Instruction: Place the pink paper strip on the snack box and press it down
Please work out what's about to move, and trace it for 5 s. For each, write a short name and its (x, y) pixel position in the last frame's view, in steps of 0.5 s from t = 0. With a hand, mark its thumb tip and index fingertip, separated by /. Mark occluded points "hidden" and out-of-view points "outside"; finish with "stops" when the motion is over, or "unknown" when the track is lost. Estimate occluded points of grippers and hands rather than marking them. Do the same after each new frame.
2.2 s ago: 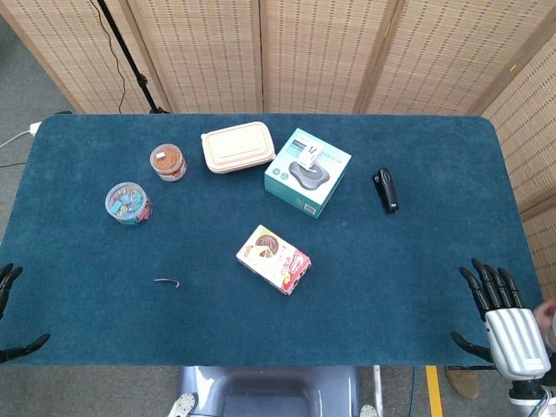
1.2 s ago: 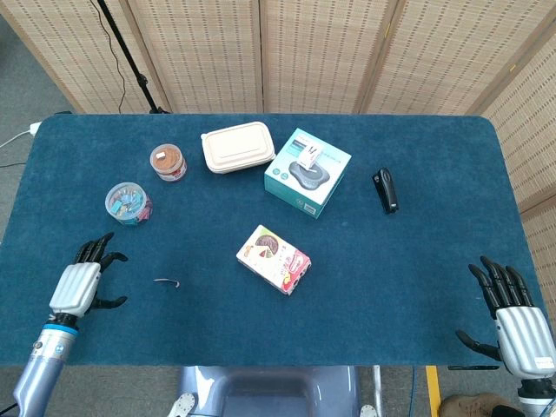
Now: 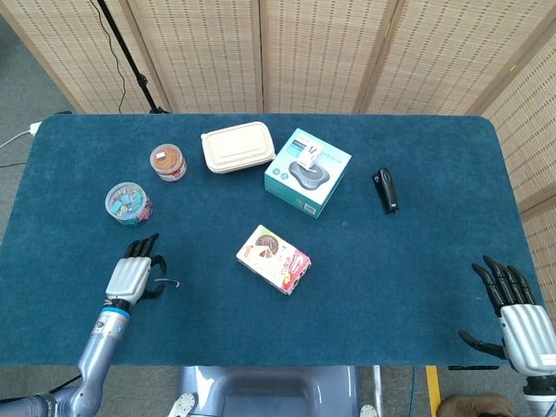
pink paper strip: (168, 281) (168, 281) (168, 280) (168, 275) (177, 257) (199, 245) hidden hidden hidden hidden (256, 249)
left robot hand: (163, 284)/(165, 273) (164, 282)/(164, 277) (164, 282)/(164, 277) (164, 276)/(164, 271) (172, 259)/(175, 253) (202, 247)/(206, 242) (237, 249)/(240, 243) (254, 249)/(257, 244) (258, 249)/(262, 243) (266, 251)/(277, 238) (249, 244)/(269, 208)
right robot hand: (459, 331)/(473, 264) (459, 332)/(471, 265) (458, 332)/(470, 265) (459, 332)/(472, 265) (462, 332)/(476, 264) (464, 330)/(481, 262) (465, 329)/(482, 261) (468, 328)/(486, 259) stops

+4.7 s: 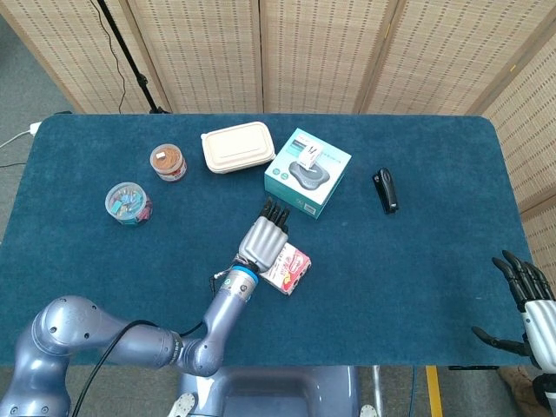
left robot hand: (270, 253)/(286, 235) (235, 239)/(258, 190) (135, 264)/(142, 201) (79, 290)/(66, 222) (63, 297)/(43, 227) (61, 297)/(41, 228) (61, 297)/(42, 228) (61, 298)/(42, 228) (63, 299)/(44, 229) stops
right robot hand: (472, 328)/(493, 258) (467, 327)/(483, 259) (422, 328)/(415, 264) (366, 333)/(336, 276) (307, 302)/(279, 268) (281, 284)/(256, 260) (268, 274)/(245, 256) (264, 269)/(246, 255) (267, 269)/(253, 253) (270, 271)/(255, 255) (273, 272)/(259, 258)

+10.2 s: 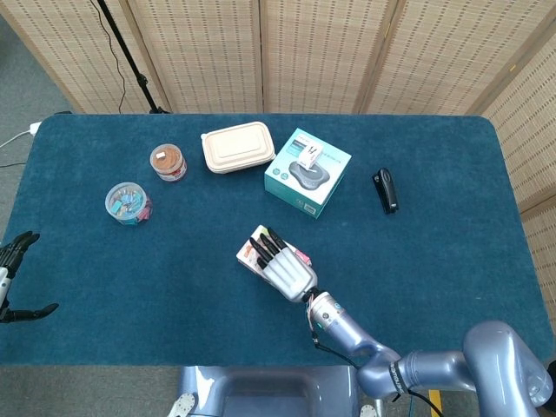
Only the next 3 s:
robot's right hand: (266, 257) (263, 260) (265, 259) (261, 264) (262, 259) (255, 264) (263, 259)

